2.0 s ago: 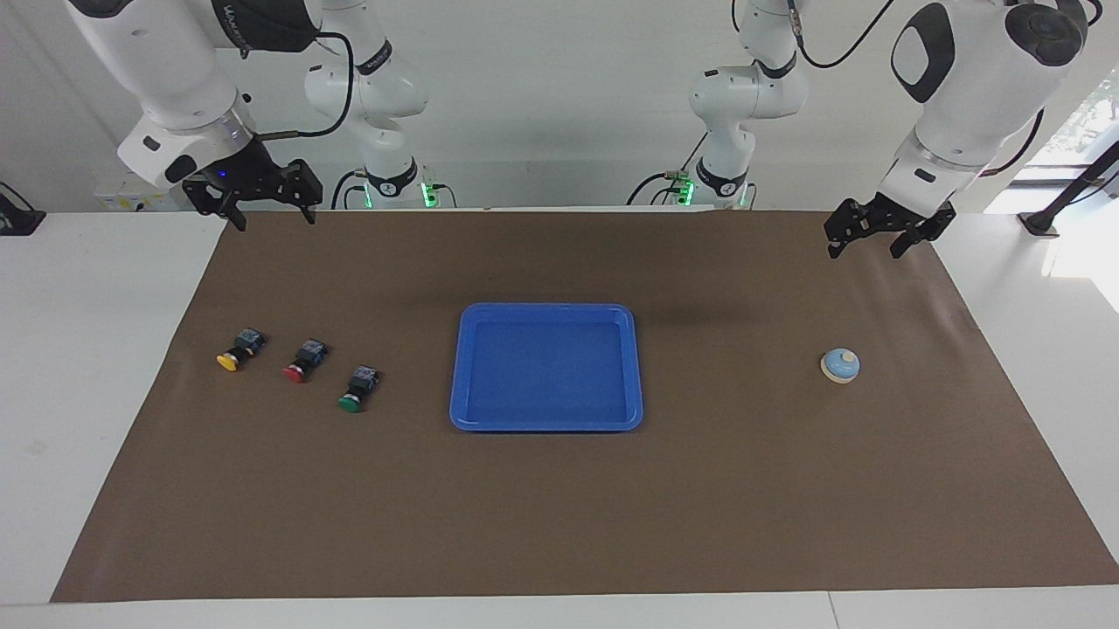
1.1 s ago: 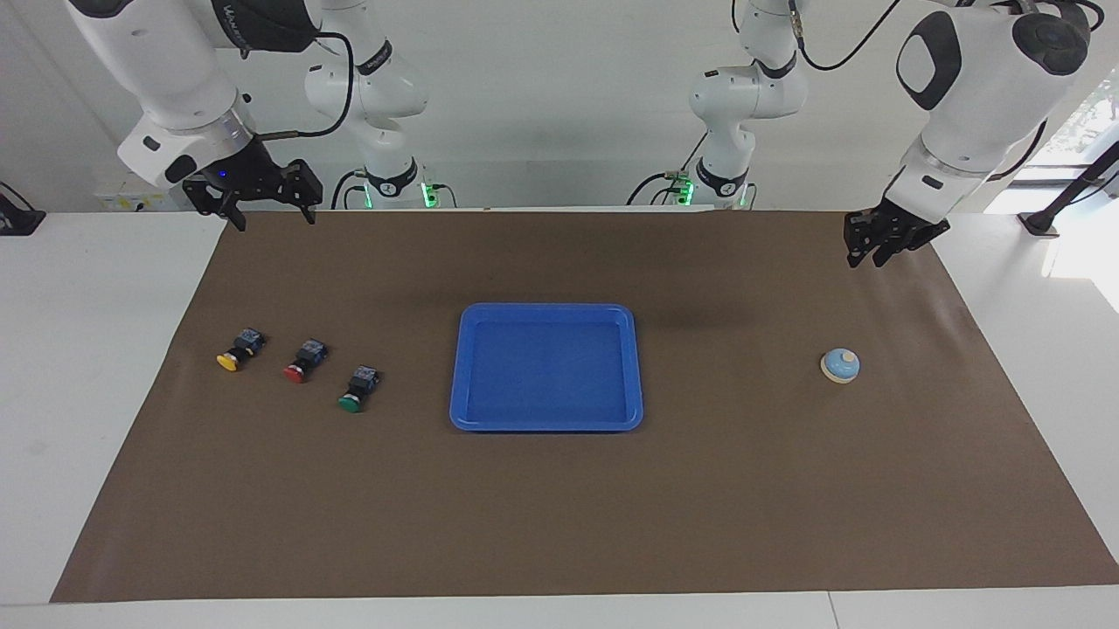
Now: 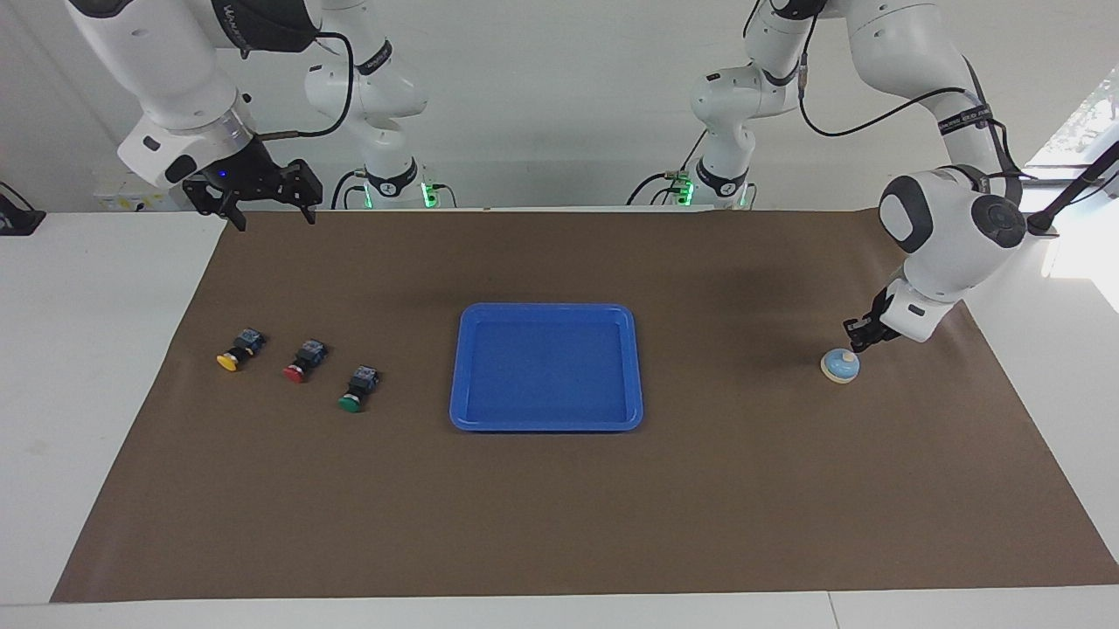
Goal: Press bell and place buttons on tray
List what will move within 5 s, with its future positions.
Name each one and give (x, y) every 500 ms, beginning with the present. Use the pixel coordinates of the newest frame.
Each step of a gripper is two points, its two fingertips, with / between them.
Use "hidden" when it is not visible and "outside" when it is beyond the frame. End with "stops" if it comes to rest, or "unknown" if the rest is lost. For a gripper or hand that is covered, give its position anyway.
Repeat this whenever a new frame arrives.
green push button: (358, 390) (358, 390) (358, 390) (358, 390) (358, 390) (358, 390) (358, 390) (358, 390) (362, 388) (369, 385) (456, 367)
robot's left gripper: (866, 345)/(866, 345) (855, 354)/(855, 354) (868, 332)/(876, 330) (857, 257)/(909, 252) (852, 254)/(906, 249) (849, 259)/(902, 255) (843, 260)/(896, 257) (836, 258)/(890, 256) stops
robot's right gripper: (244, 224)/(309, 218) (244, 224)/(309, 218) (244, 224)/(309, 218) (247, 223)/(312, 217) (247, 234)/(311, 228) (285, 301)/(341, 300) (327, 357)/(376, 364) (336, 380)/(382, 387) (352, 386)/(373, 390) (362, 379)/(384, 382) (449, 362)/(471, 363)

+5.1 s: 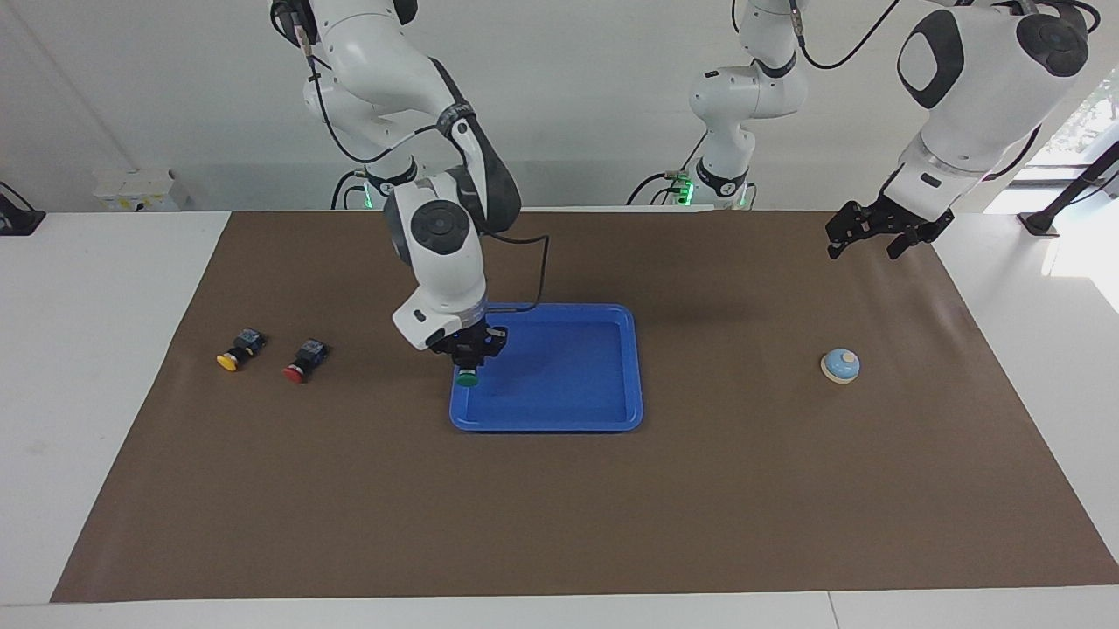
green push button: (467, 365) (497, 374) stops
red push button: (304, 362) (304, 362) (304, 362) (304, 362) (304, 362) (304, 362) (304, 362) (304, 362) (304, 363) (338, 357) (423, 346)
robot's right gripper: (459, 361)/(481, 362) (488, 371)/(508, 373) (484, 368)/(512, 373) (383, 340)/(433, 353) (307, 337)/(353, 354) (281, 344)/(324, 359) (281, 344)/(322, 357) (285, 347)/(324, 359) (300, 351)/(318, 357) (326, 348)/(347, 352) (413, 338)/(436, 339)

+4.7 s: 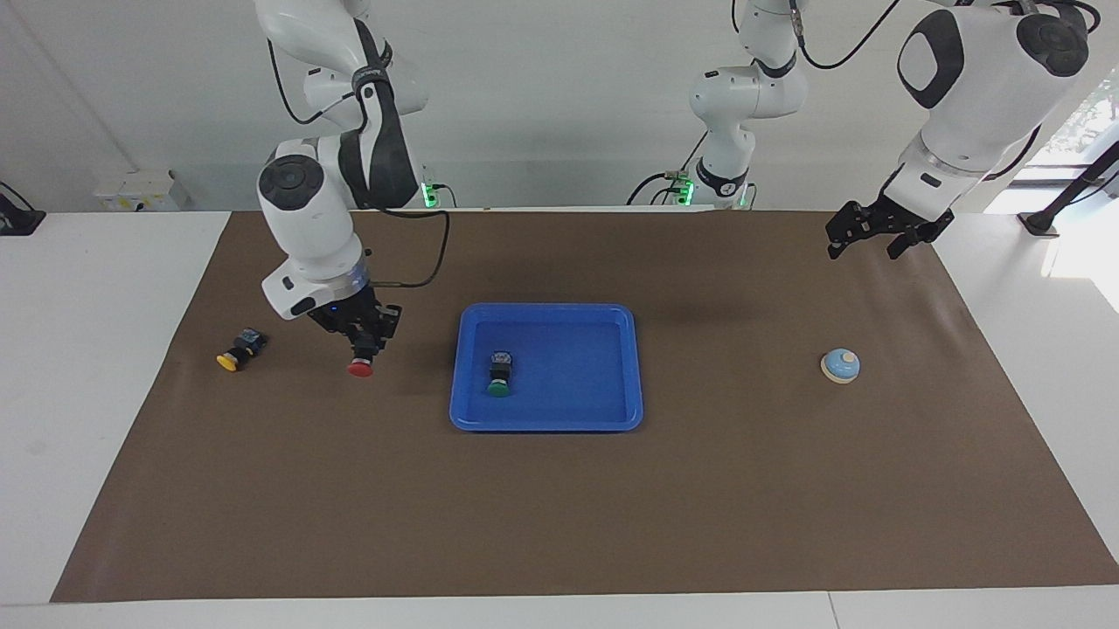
red push button: (362, 353) (470, 341) (530, 350) (544, 360) stops
robot's right gripper: (357, 342)/(379, 345) (464, 329)/(487, 329) (532, 340)/(553, 337) (532, 355)/(552, 353) (524, 351)/(555, 350) (410, 335)/(463, 341) (260, 335)/(314, 343) (203, 333)/(251, 342) (208, 327)/(252, 336) (215, 333)/(258, 342) (225, 343)/(267, 350)

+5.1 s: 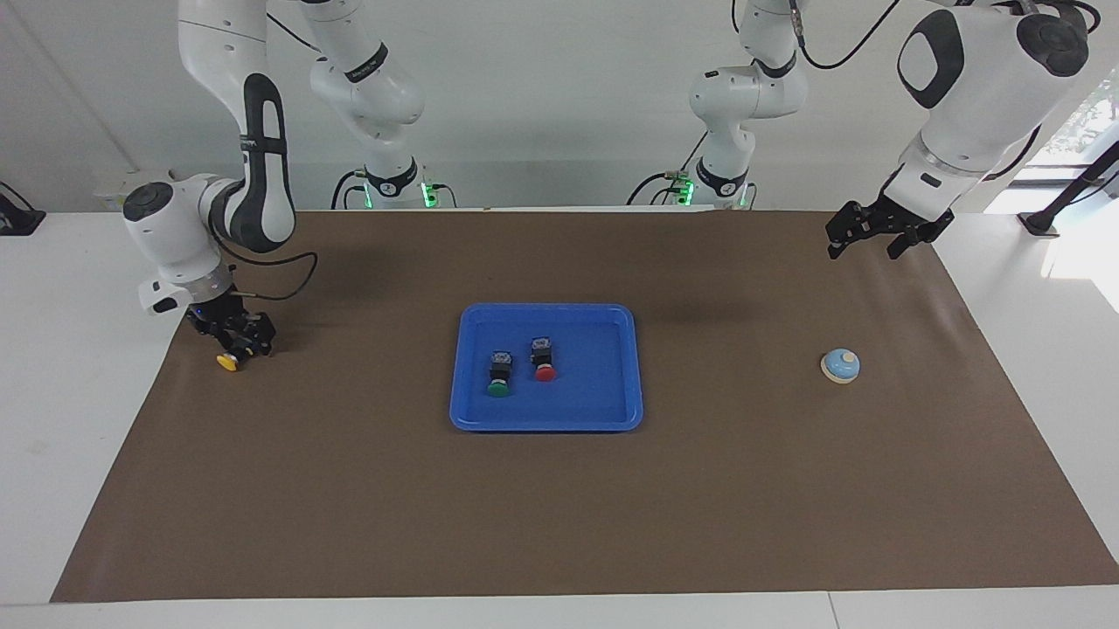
yellow push button: (240, 349) (310, 347) (380, 345) (456, 342) (549, 340) (574, 349) (585, 352) stops
robot's right gripper: (229, 346)/(265, 352) (240, 350)/(258, 352) (298, 354)/(320, 353) (453, 336)/(475, 334) (544, 341)/(564, 338) (571, 354)/(591, 350) (578, 354)/(597, 350) (569, 353)/(604, 347) (487, 337)/(540, 336) (331, 316)/(390, 312) (267, 241)/(327, 237)

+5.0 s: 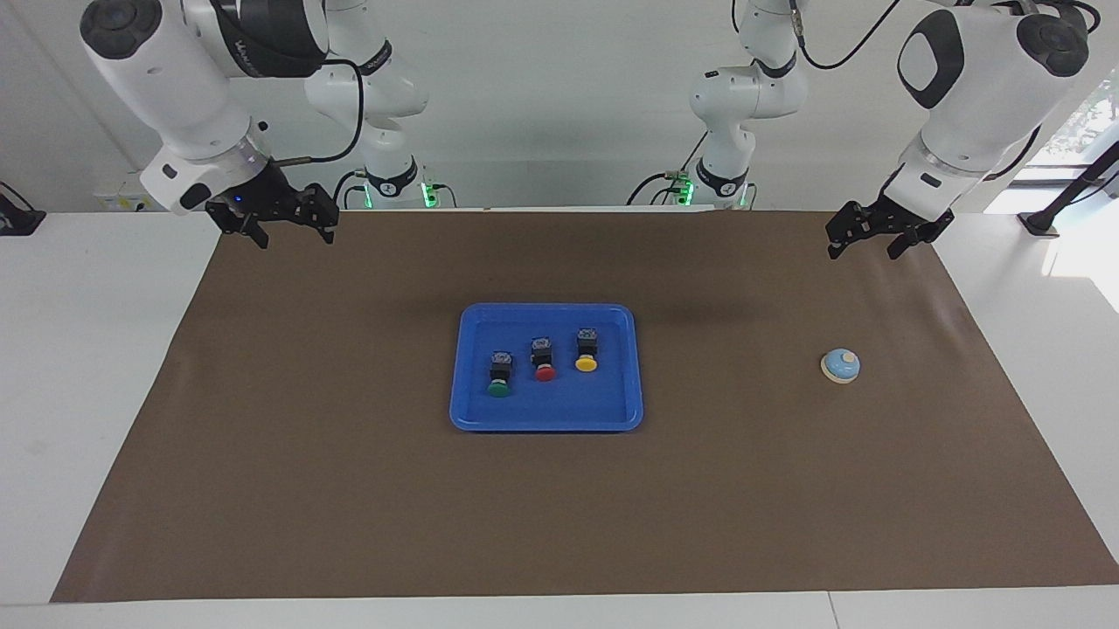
robot's left gripper: (840, 251)/(895, 250) (843, 254)/(899, 252) (884, 297)/(891, 297) (867, 353)/(868, 353) (855, 357)/(859, 357) (846, 321)/(888, 318) (843, 252)/(896, 250) (839, 261)/(893, 261) (834, 264)/(887, 264) stops
robot's right gripper: (267, 242)/(328, 237) (264, 243)/(324, 241) (250, 224)/(313, 223) stops

